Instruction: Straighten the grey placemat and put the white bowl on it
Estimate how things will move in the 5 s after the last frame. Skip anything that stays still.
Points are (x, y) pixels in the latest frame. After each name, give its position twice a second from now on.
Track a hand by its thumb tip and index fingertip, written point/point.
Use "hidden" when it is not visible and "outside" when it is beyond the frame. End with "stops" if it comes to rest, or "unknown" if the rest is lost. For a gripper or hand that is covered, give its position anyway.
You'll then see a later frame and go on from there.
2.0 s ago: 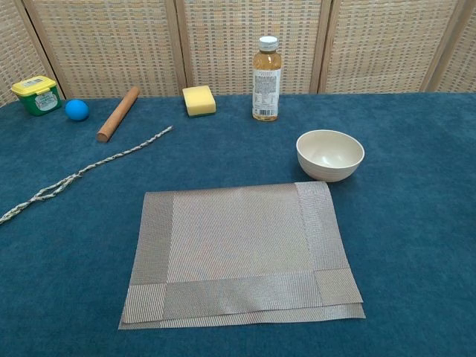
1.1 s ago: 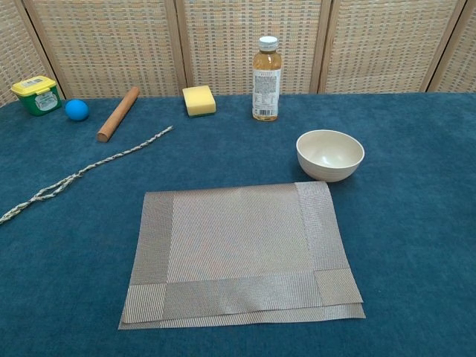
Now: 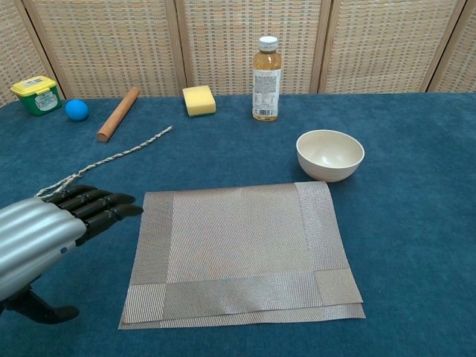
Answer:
grey placemat: (240, 255) (240, 255) (240, 255) (241, 255) (241, 254) (240, 254) (234, 258) (211, 263) (199, 243) (184, 218) (180, 223)
left hand: (78, 312)/(143, 210) (96, 321)/(160, 227) (113, 327)/(175, 237) (126, 325)/(187, 237) (134, 322)/(191, 239) (155, 296)/(198, 236) (150, 269)/(156, 253) (107, 228)/(110, 213) (108, 171)/(100, 161) (106, 148)/(84, 107) (85, 150)/(58, 94)

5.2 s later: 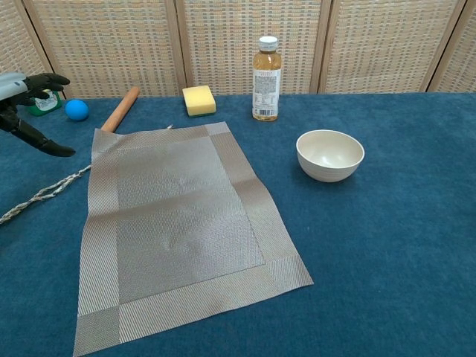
right hand: outside outside (475, 275)/(432, 149) (345, 297)/(301, 171) (304, 286)/(272, 178) (310, 296)/(277, 197) (312, 301)/(280, 205) (296, 278)/(276, 198) (288, 263)/(275, 215) (285, 257)/(279, 238) (284, 257)/(287, 250)

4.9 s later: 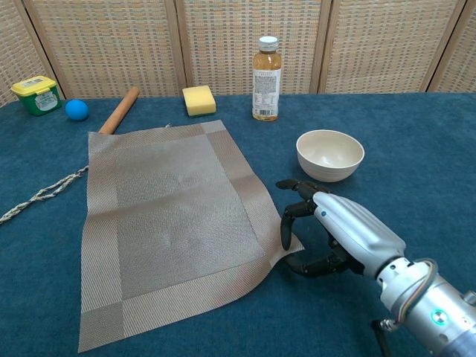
grey placemat: (178, 225) (178, 225) (178, 224) (182, 225) (205, 234) (259, 250) (322, 255) (342, 253) stops
white bowl: (330, 155) (330, 155) (330, 155) (330, 155) (330, 155) (330, 155) (336, 151) (343, 147) stops
left hand: outside outside outside outside outside outside outside outside outside (31, 180)/(62, 131) (108, 231)/(137, 195)
right hand: (284, 257)/(286, 249) (286, 260)/(292, 254) (285, 259)/(293, 255) (292, 250)/(303, 248) (339, 238)/(356, 241) (419, 227)/(438, 227) (471, 205)/(475, 199) outside outside outside outside

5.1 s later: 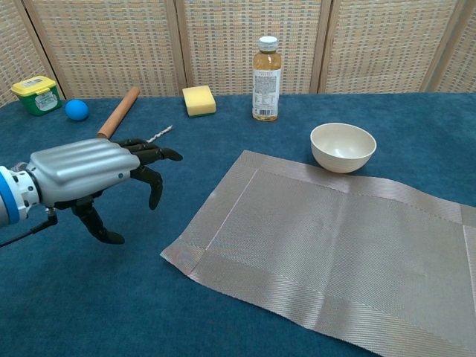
grey placemat: (341, 254) (341, 254) (341, 254) (341, 254) (328, 254) (303, 257) (289, 270) (283, 284) (285, 288) stops
left hand: (123, 241)/(152, 208) (150, 262)/(176, 231) (173, 264)/(190, 246) (173, 259)/(181, 248) (155, 250)/(160, 240) (122, 253)/(128, 243) (99, 301)/(109, 289) (86, 348)/(100, 341) (89, 356)/(104, 354) (87, 356)/(131, 350) (76, 333)/(167, 286)

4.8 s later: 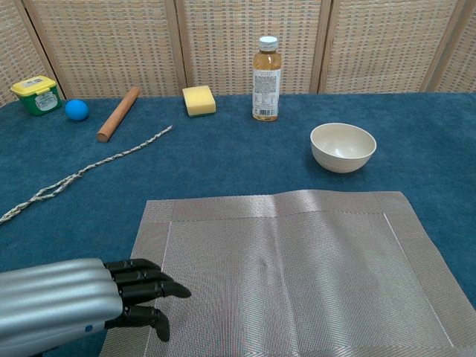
left hand: (78, 356)/(165, 341) (74, 297)/(169, 205) (146, 184)/(192, 132) (178, 166)/(212, 120) (91, 160)/(123, 101) outside outside outside outside outside outside
right hand: outside outside outside outside outside (451, 147)/(438, 97) (408, 156)/(397, 113) (367, 167)/(356, 131) (352, 175)/(345, 144) (342, 172)/(342, 153) (335, 167)/(345, 154)

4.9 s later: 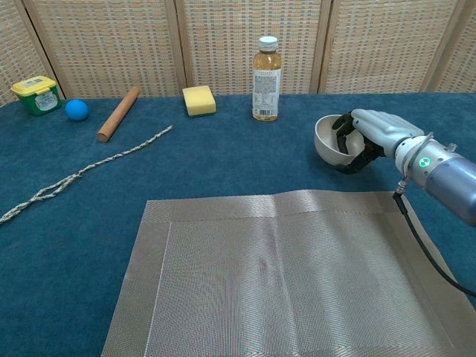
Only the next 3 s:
white bowl: (346, 141) (344, 139) (347, 147) (337, 198) (329, 234) (325, 250) (325, 249)
right hand: (335, 167)/(346, 154) (331, 166)/(344, 154) (335, 184)/(352, 172) (328, 243)/(346, 232) (336, 278)/(330, 246) (379, 262)/(350, 200) (428, 220)/(401, 144)

